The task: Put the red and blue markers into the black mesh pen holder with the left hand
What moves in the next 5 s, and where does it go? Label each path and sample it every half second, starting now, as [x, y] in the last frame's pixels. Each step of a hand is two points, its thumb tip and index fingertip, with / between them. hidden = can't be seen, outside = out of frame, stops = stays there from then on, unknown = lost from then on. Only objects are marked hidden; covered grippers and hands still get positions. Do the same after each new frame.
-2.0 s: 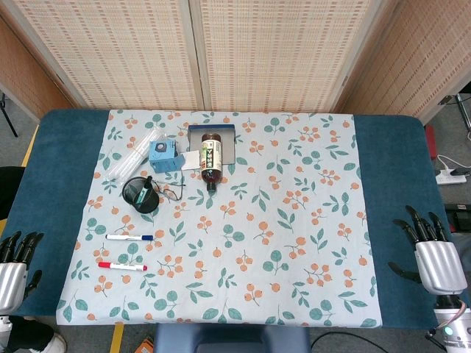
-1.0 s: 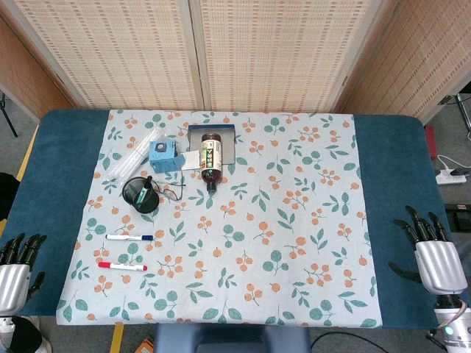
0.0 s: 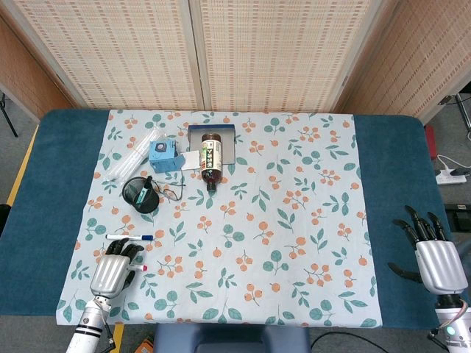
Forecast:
red-capped white marker: [122, 266] [122, 266] [122, 270] [120, 270] [117, 269] [112, 262] [120, 218] [135, 192] [140, 188] [148, 189] [144, 191]
left robot hand: [134, 271]/[143, 249] [130, 275]/[138, 256] [129, 275]/[135, 264] [128, 274]/[131, 268] [126, 273]/[129, 267] [119, 267]/[121, 262] [124, 224]/[123, 217] [131, 202]/[136, 185] [136, 197]/[141, 180] [146, 197]/[150, 184] [142, 214]/[147, 201]
right robot hand: [389, 263]/[393, 221] [389, 263]/[393, 221] [390, 263]/[395, 222] [390, 262]/[395, 223] [390, 262]/[394, 224] [390, 261]/[395, 224] [395, 259]/[402, 221] stops

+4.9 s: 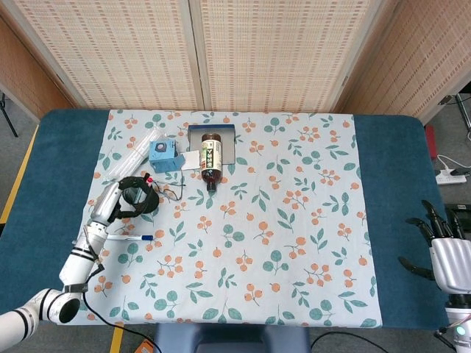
blue-capped white marker: [130, 238] [130, 238] [130, 238] [130, 238] [130, 238] [129, 238] [126, 241] [123, 242] [121, 238] [122, 210] [140, 187]
left robot hand: [145, 204]/[150, 192] [131, 252]/[136, 239] [145, 261]/[151, 245] [150, 253]/[156, 235] [144, 245]/[150, 228] [139, 245]/[144, 229] [136, 245]/[139, 231] [135, 246]/[135, 236] [129, 241]/[132, 234] [126, 215]/[125, 206] [137, 197]/[141, 179]
right robot hand: [399, 257]/[405, 220] [397, 259]/[403, 222] [396, 259]/[401, 225] [395, 259]/[401, 227] [395, 259]/[401, 228] [397, 259]/[402, 228] [397, 258]/[403, 229] [397, 258]/[403, 231] [398, 257]/[405, 231] [404, 256]/[412, 229] [403, 257]/[411, 229]

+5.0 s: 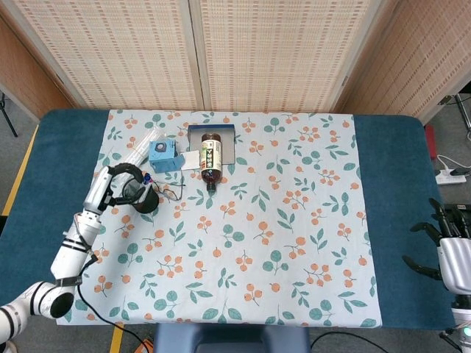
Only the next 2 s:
blue-capped white marker: [140, 187] [146, 185] [149, 188] [145, 195] [144, 197]
left robot hand: [137, 197]/[141, 179] [144, 190]/[146, 179] [147, 194]/[151, 179] [140, 203]/[146, 180] [67, 242]/[75, 209]

